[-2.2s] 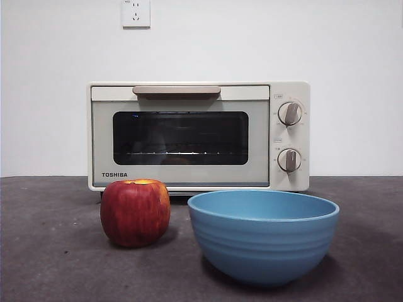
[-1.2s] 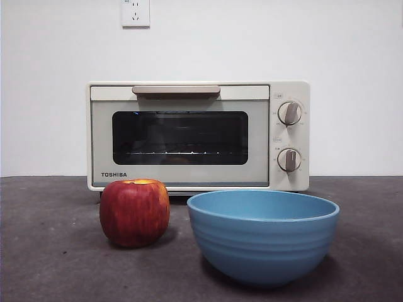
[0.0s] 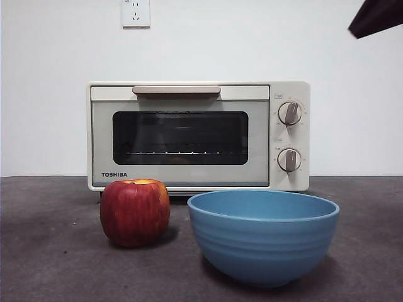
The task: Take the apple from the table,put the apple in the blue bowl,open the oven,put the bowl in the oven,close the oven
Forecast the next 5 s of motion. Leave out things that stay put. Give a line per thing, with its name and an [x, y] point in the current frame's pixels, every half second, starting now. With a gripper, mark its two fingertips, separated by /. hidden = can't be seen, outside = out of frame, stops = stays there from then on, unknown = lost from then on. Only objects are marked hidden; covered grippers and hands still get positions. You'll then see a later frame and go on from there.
red apple: [135, 213] [135, 213] [135, 213] [135, 213] [136, 212] [145, 191] [194, 86] [246, 195] [249, 221] stops
left gripper: outside outside outside outside outside outside outside outside outside [77, 35]/[80, 30] [115, 42]/[117, 37]
right gripper: [349, 29]/[356, 37] [315, 18]/[354, 67] [184, 52]/[235, 96] [96, 149]/[161, 163] [97, 225]/[165, 211] [110, 213]/[171, 197] [160, 107]/[223, 103] [214, 226]/[277, 203] [219, 233]/[281, 214] [316, 125]/[364, 115] outside

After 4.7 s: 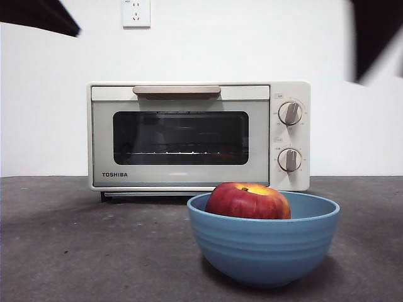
red apple: [249, 221] [249, 221] [249, 221] [249, 221] [249, 221] [249, 221] [249, 221] [249, 221] [248, 222] [238, 202] [208, 106]
blue bowl: [264, 237] [264, 237] [264, 237] [264, 237] [264, 237] [264, 237] [264, 237] [264, 237] [264, 237] [254, 219] [210, 121]
oven door with glass window: [181, 136] [181, 136] [181, 136] [180, 136] [179, 137] [174, 154] [172, 188] [171, 195] stops
left gripper: [77, 35]/[80, 30] [131, 45]/[133, 41] [147, 70]/[151, 67] [162, 86]/[166, 84] [176, 97]/[180, 93] [161, 143]/[165, 139] [143, 102]/[148, 97] [53, 71]/[57, 66] [6, 67]/[14, 61] [4, 63]/[12, 57] [5, 62]/[14, 56]
right gripper: [357, 82]/[402, 75] outside outside outside outside outside [357, 101]/[402, 110] [304, 164]/[357, 174] [304, 229]/[330, 225] [295, 207]/[306, 202] [250, 115]/[256, 116]

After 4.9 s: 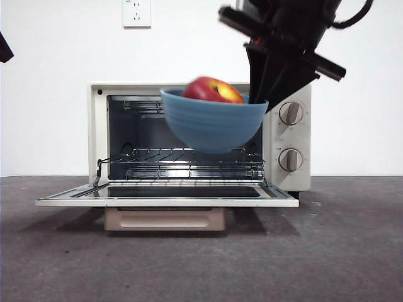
red apple: [212, 104] [194, 114] [209, 118] [211, 125] [208, 129] [201, 126] [201, 126] [201, 126] [203, 122] hidden [201, 125]
blue bowl: [213, 120] [197, 127] [204, 129] [205, 134] [204, 138] [201, 139] [201, 139] [201, 139] [203, 134] [203, 129] [202, 133]
oven door with glass window: [171, 195] [171, 195] [171, 195] [171, 195] [171, 195] [171, 195] [171, 195] [172, 195] [174, 179] [178, 144] [181, 136]
left gripper: [5, 62]/[13, 56] [7, 61]/[15, 55] [14, 59]/[22, 53] [14, 59]/[22, 53] [16, 61]/[24, 55] [27, 82]/[34, 77] [43, 147]/[48, 142] [56, 205]/[61, 199] [72, 202]/[76, 197] [94, 157]/[97, 153] [95, 138]/[97, 134]
right gripper: [255, 113]/[262, 113] [232, 122]/[235, 127] [237, 129]/[239, 134] [236, 134]/[239, 140] [232, 122]/[240, 129] [237, 59]/[252, 66] [291, 0]/[306, 7] [362, 0]/[373, 6] [380, 0]/[386, 0] stops

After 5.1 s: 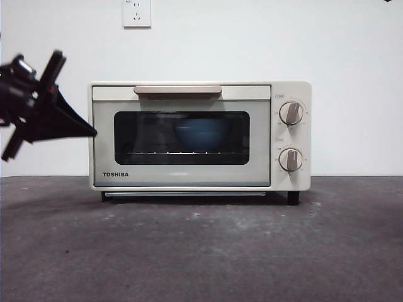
left gripper: [94, 136]/[96, 131] [64, 70]/[67, 66] [45, 29]/[48, 25] outside outside outside outside outside outside outside outside
right gripper: [382, 0]/[387, 1] outside outside [312, 4]/[317, 10] outside outside outside outside outside outside outside

